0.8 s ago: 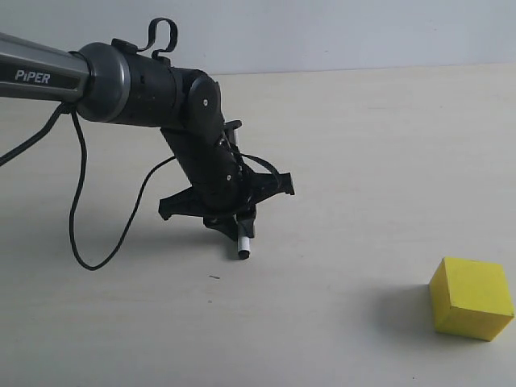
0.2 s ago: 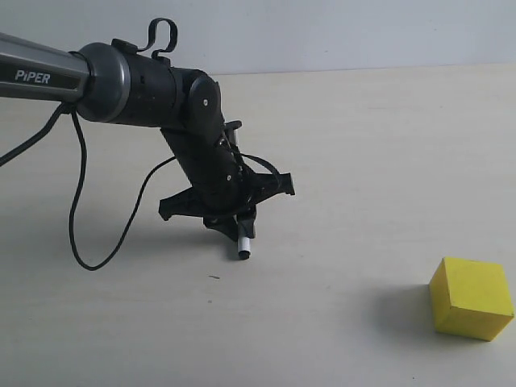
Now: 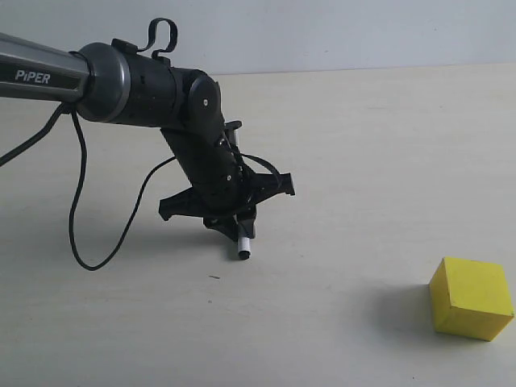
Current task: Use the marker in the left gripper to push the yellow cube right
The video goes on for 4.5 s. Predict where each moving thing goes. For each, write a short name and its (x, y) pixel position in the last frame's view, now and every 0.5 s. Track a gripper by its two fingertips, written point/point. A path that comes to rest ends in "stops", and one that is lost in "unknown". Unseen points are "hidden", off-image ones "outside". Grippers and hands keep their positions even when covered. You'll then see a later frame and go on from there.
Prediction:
robot's left gripper: (241, 240)/(256, 238) (236, 241)/(261, 237) (231, 243)/(257, 239) (240, 167)/(243, 167) (129, 159)/(130, 159) (76, 140)/(77, 141) outside outside outside outside

